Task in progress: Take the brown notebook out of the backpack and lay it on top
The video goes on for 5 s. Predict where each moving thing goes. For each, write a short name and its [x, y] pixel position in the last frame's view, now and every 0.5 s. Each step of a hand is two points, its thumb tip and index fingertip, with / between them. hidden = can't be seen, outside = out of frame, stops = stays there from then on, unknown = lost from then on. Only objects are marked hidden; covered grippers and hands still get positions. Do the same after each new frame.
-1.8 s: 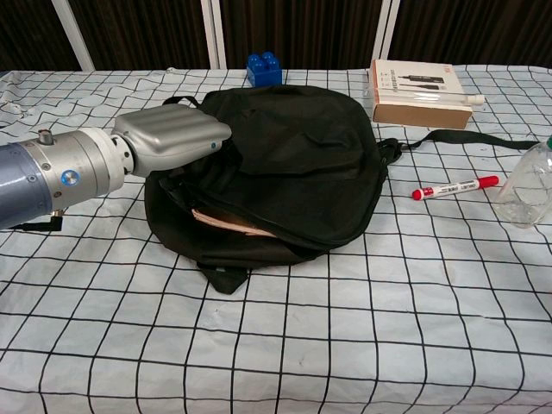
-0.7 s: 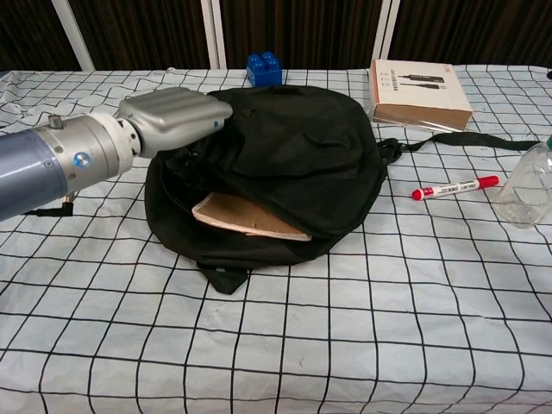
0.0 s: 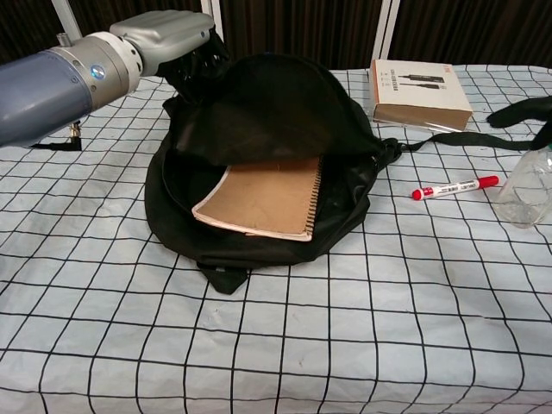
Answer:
black backpack: [264, 164] [264, 149] [264, 156] stops
left robot hand: [197, 102]/[212, 91] [194, 72]/[210, 62] [207, 78]/[223, 67] [206, 71]/[221, 60] [204, 66]/[220, 56] [202, 65]/[218, 55] [201, 66]/[218, 56] [203, 69]/[220, 59] stops
right robot hand: [550, 207]/[487, 120] [449, 204]/[361, 115] [382, 185]/[299, 103] [352, 203]/[276, 125] [331, 215]/[257, 143] [322, 221]/[243, 161] [314, 231]/[229, 182] [311, 228]/[232, 191] [308, 222]/[237, 183] [300, 218]/[237, 182] [290, 214]/[241, 191]

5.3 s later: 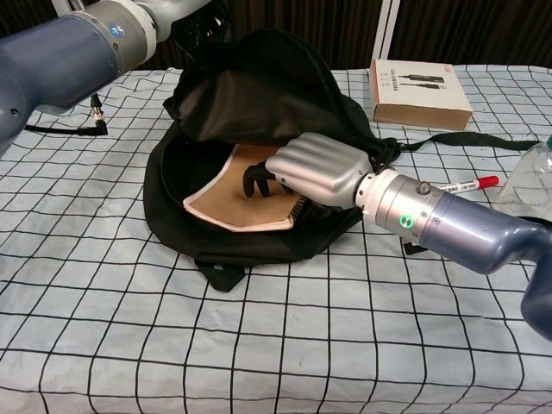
brown spiral notebook: [254, 188] [247, 179] [254, 161] [302, 123] [439, 36] [504, 7] [464, 21] [385, 47] [321, 127] [304, 149] [304, 149]
black backpack: [263, 153] [263, 151] [264, 151] [263, 157] [263, 162] [264, 167] [265, 175] stops
left robot hand: [203, 70]/[219, 59] [199, 69]/[216, 57] [196, 72]/[214, 59] [201, 82]/[218, 71] [201, 90]/[219, 78] [195, 115]/[229, 84] [166, 120]/[218, 64] [103, 38]/[142, 0] [115, 39]/[153, 0] [114, 45]/[150, 0] outside
right robot hand: [285, 210]/[248, 195] [278, 197]/[262, 179] [285, 166]/[275, 131] [346, 102]/[332, 66] [452, 3]/[427, 0] outside outside [405, 15]/[388, 0] [344, 130]/[324, 116] [387, 146]/[339, 71] outside

